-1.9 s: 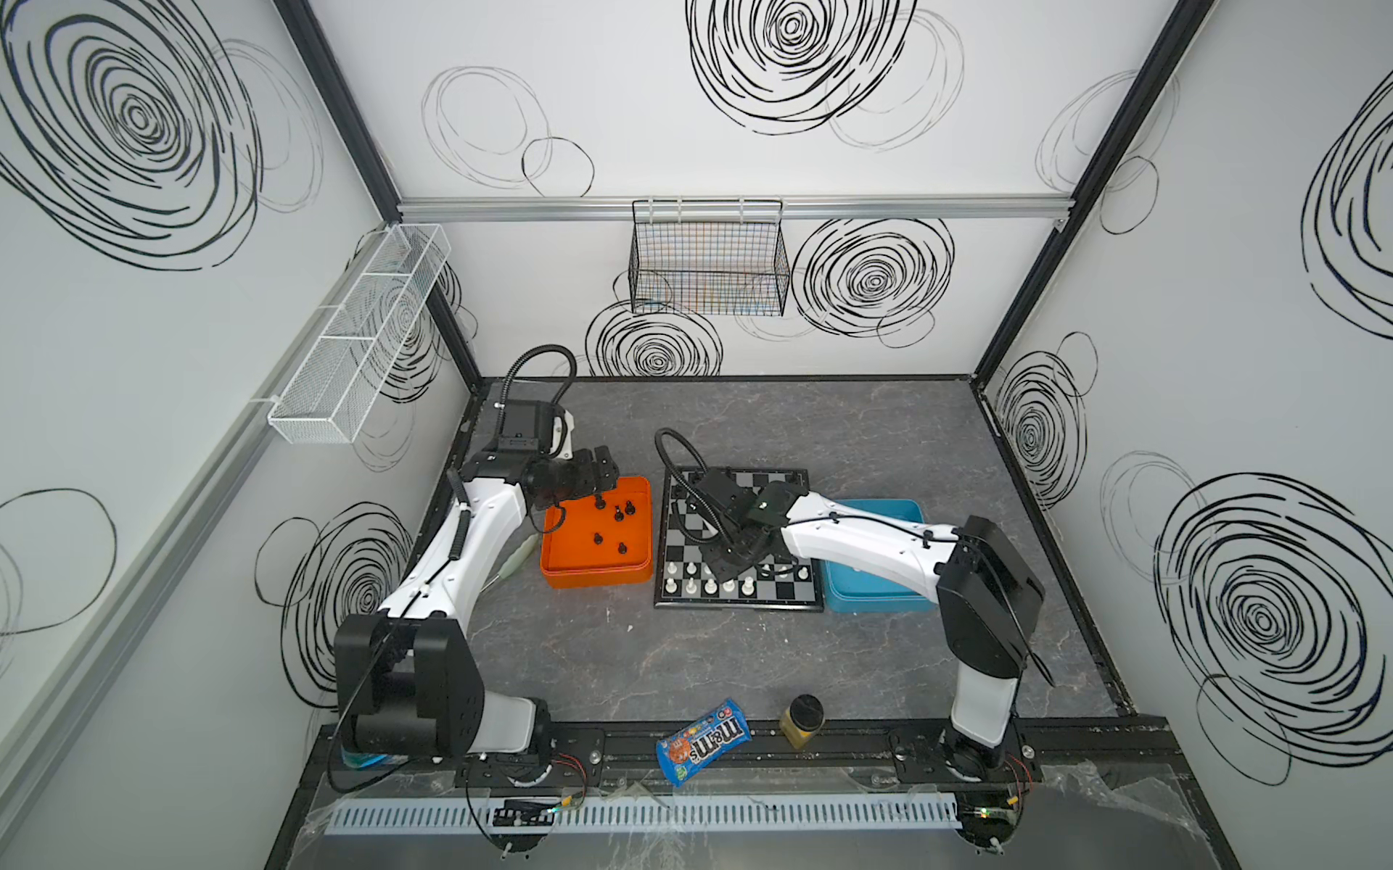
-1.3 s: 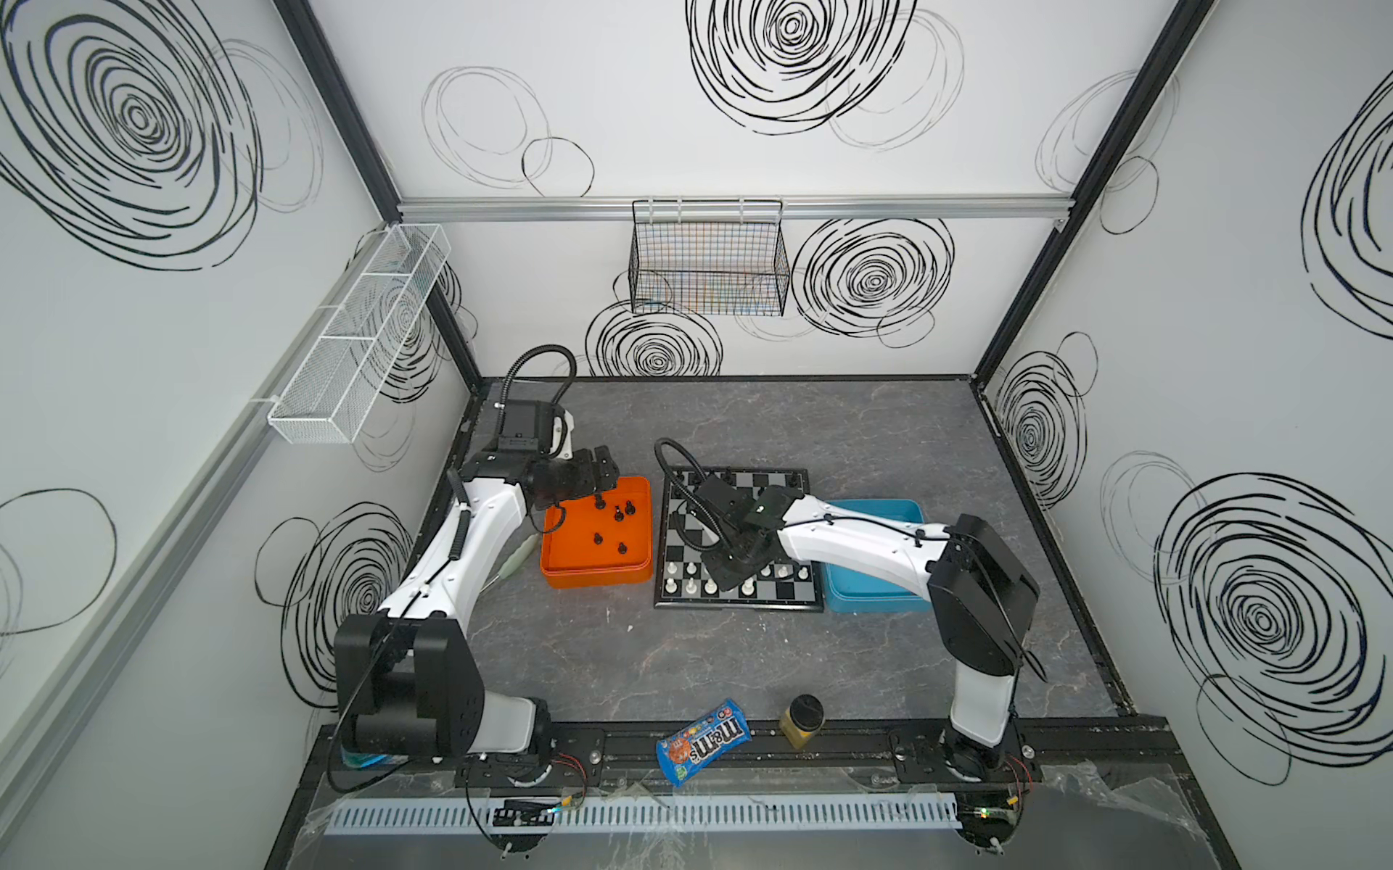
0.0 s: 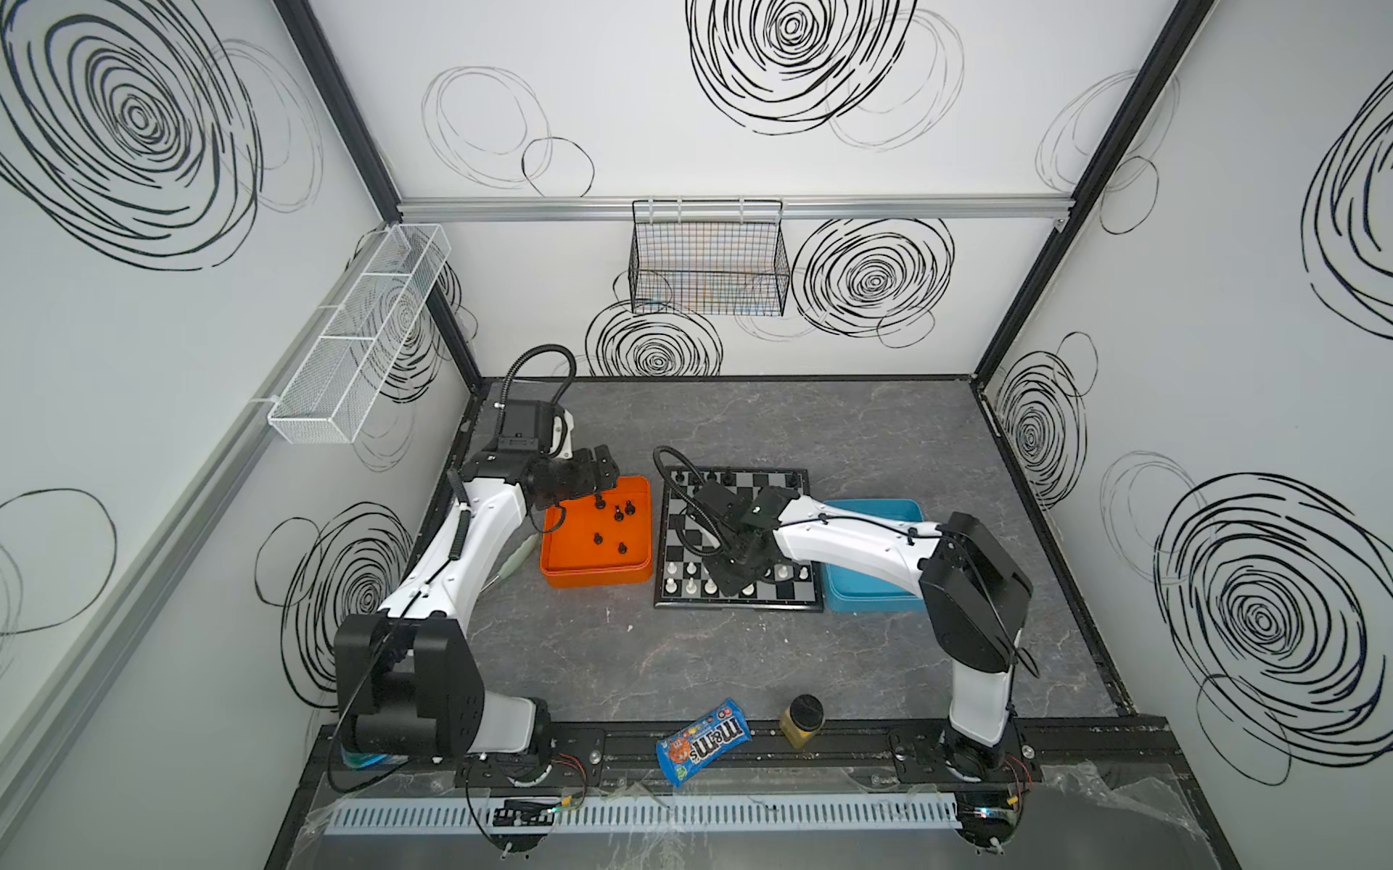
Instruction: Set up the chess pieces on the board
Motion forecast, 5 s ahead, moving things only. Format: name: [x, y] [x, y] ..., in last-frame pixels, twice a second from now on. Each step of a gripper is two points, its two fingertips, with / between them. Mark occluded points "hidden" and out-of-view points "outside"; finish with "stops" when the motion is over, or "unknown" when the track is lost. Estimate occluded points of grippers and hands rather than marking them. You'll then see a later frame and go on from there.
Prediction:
robot's left gripper: [570, 487]/[617, 471] [571, 485]/[618, 469] [571, 486]/[618, 471] [571, 487]/[618, 472] [571, 487]/[618, 472] [571, 487]/[618, 472] [564, 494]/[611, 478] [571, 513]/[615, 501] [580, 538]/[609, 531] stops
robot's right gripper: [714, 581]/[721, 577] [715, 583]/[722, 579] [714, 585]/[720, 581] [714, 585]/[721, 581] [713, 584]/[722, 578] [710, 573]/[723, 566] [723, 524]/[760, 512] [767, 489]/[814, 485] [769, 500]/[815, 497] stops

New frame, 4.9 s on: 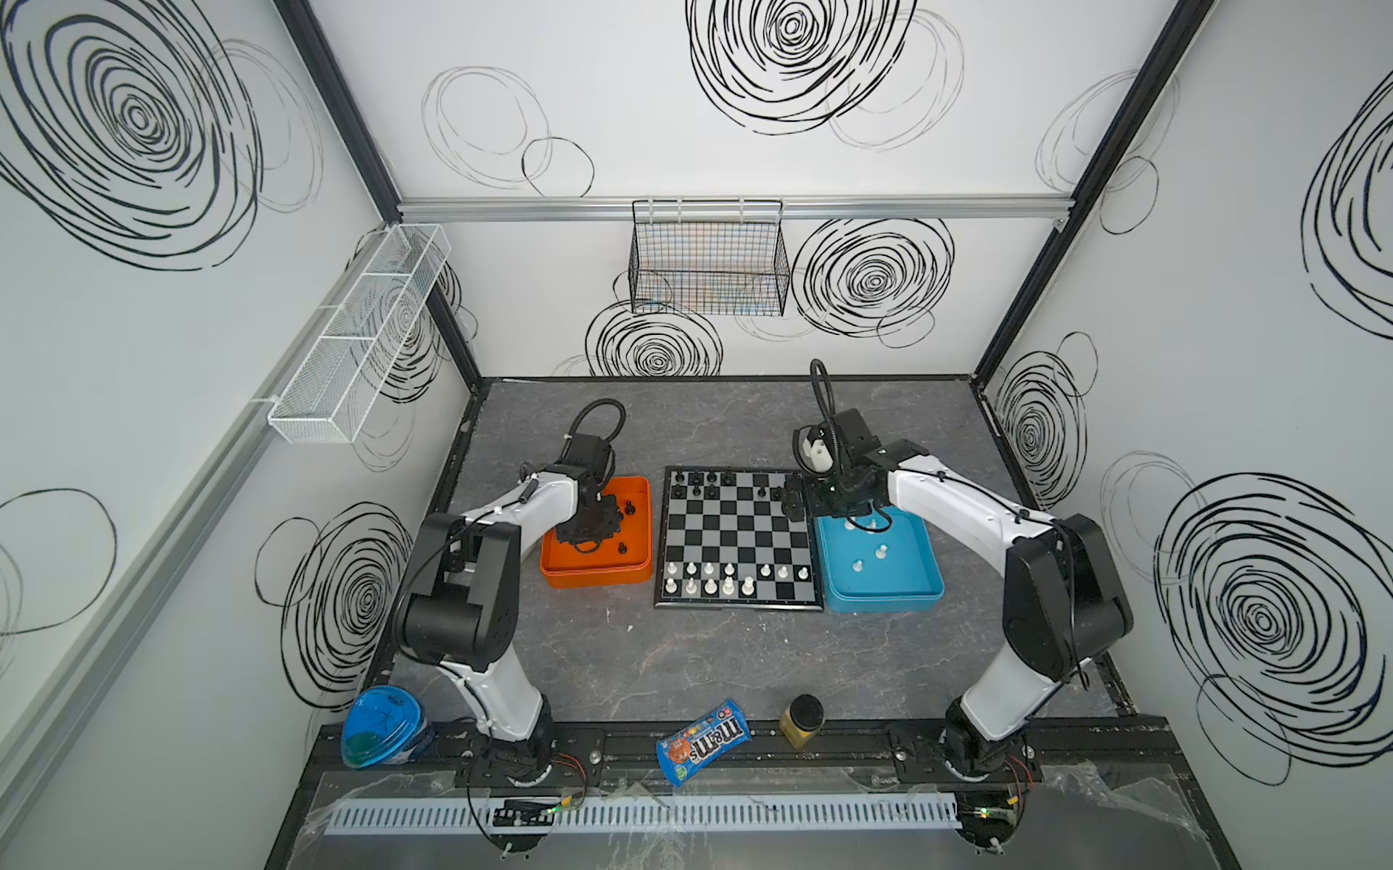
robot's left gripper: [588, 534]/[605, 531] [593, 535]/[606, 533] [594, 538]/[602, 537] [595, 535]/[600, 535] [610, 493]/[615, 493] [710, 461]/[715, 462] [737, 475]/[741, 476] [728, 482]/[732, 484] stops
robot's right gripper: [778, 506]/[823, 505] [780, 511]/[825, 510] [779, 511]/[824, 510] [779, 511]/[824, 510] [784, 508]/[829, 508] [804, 496]/[848, 499] [819, 499]/[864, 504] stops

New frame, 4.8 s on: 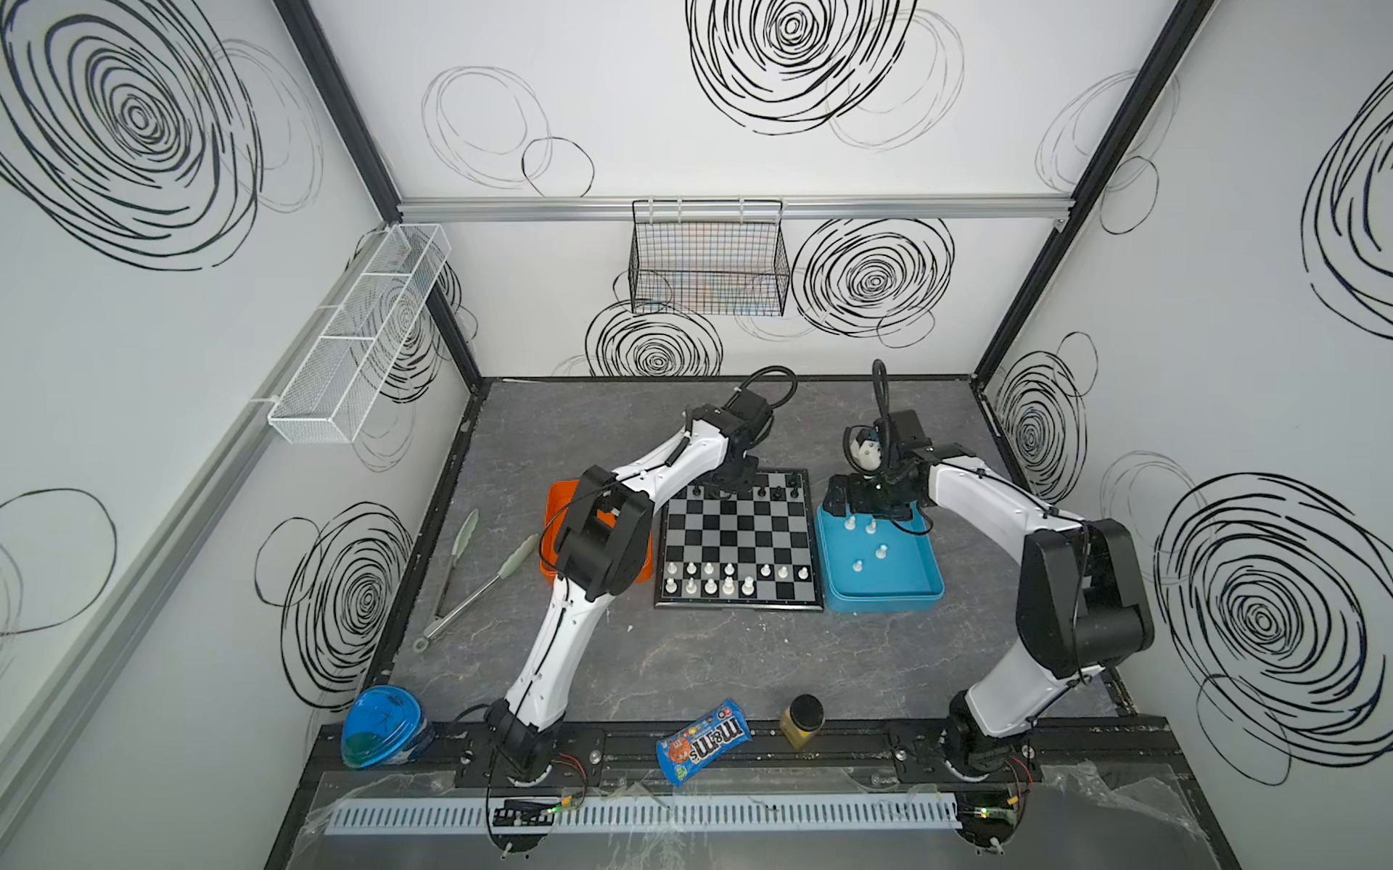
robot's left gripper: [726, 484]/[731, 485] [726, 484]/[732, 486] [725, 485]/[733, 486] [725, 485]/[734, 487] [726, 480]/[738, 482] [728, 455]/[747, 459] [665, 456]/[711, 459] [607, 477]/[655, 474] stops
robot's right gripper: [820, 503]/[864, 508] [821, 503]/[864, 508] [820, 503]/[863, 509] [820, 503]/[863, 509] [822, 503]/[864, 509] [831, 502]/[873, 507] [850, 540]/[891, 548] [867, 546]/[884, 550] [872, 549]/[881, 551] [873, 545]/[878, 546] [846, 532]/[850, 532]

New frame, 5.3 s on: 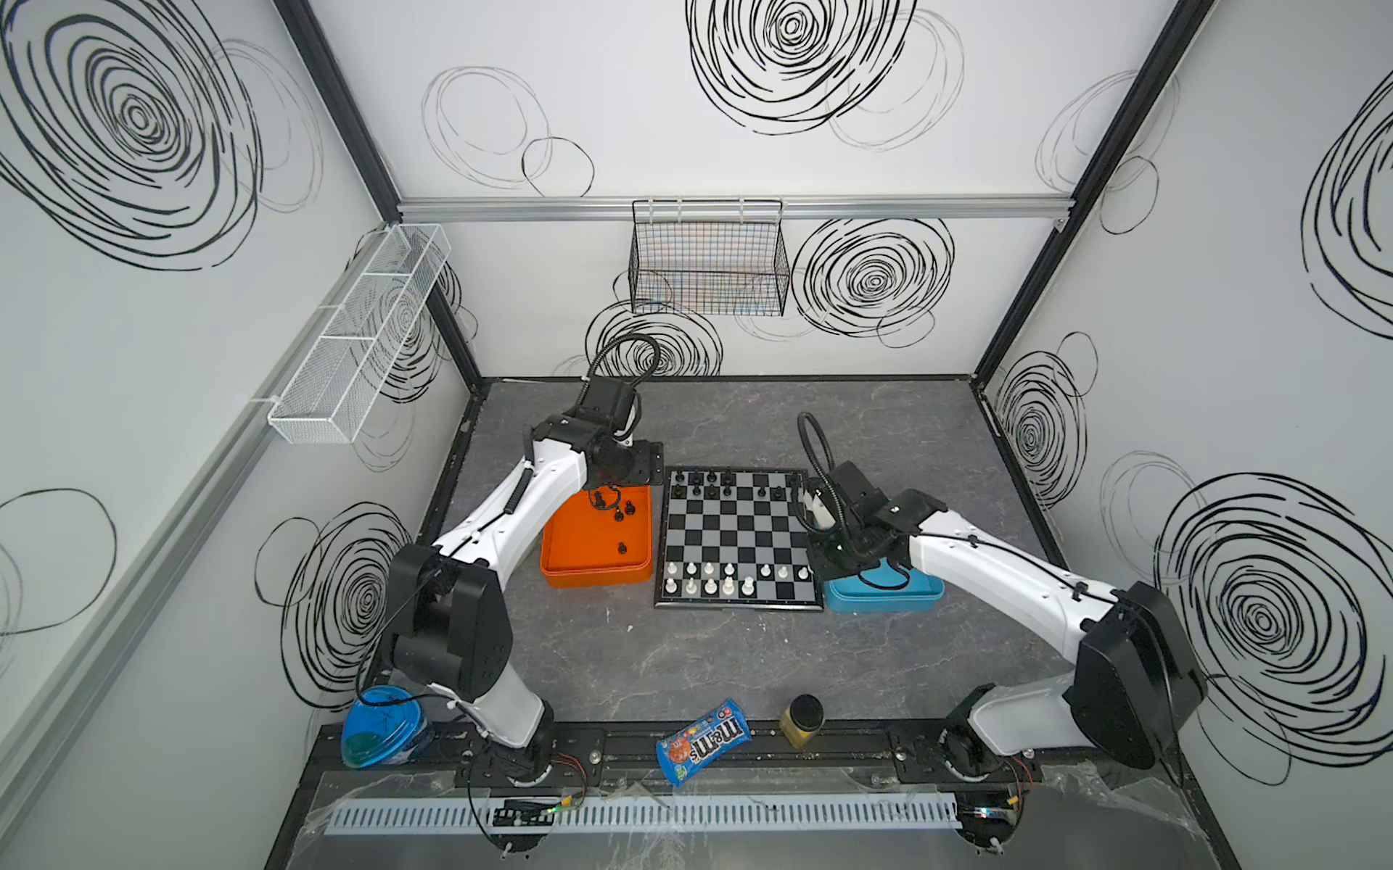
robot's right gripper: [803, 566]/[808, 566] [799, 589]/[803, 588] stops

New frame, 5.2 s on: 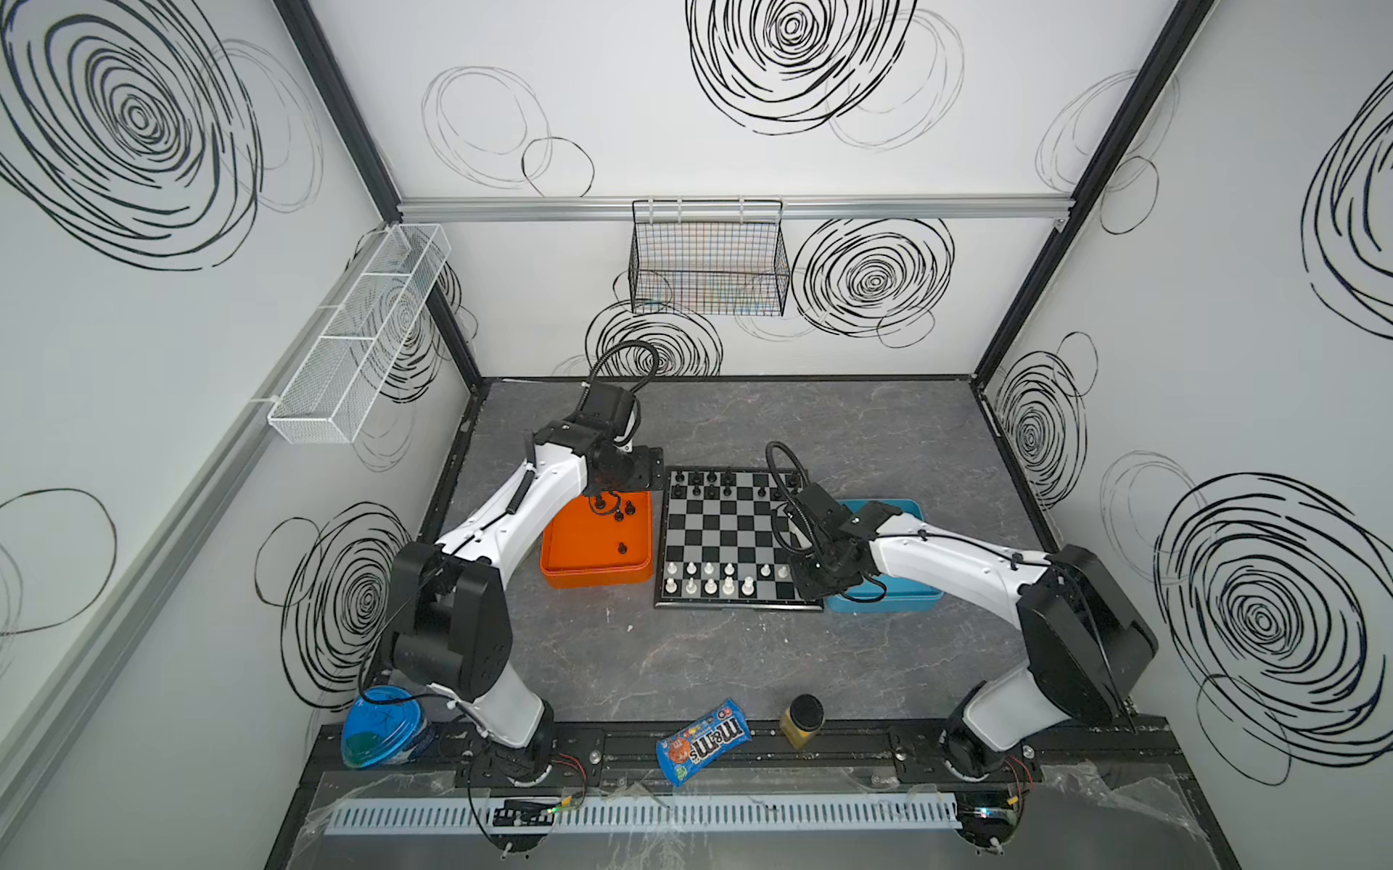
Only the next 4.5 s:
robot's left gripper: [613, 482]/[661, 477] [613, 481]/[661, 477] [604, 480]/[654, 474] [571, 497]/[622, 487] [572, 506]/[610, 499] [583, 491]/[610, 487] [589, 489]/[609, 487] stops
robot's right gripper: [790, 590]/[798, 589] [785, 585]/[800, 583] [777, 527]/[820, 524] [836, 458]/[886, 465] [840, 472]/[886, 481] stops

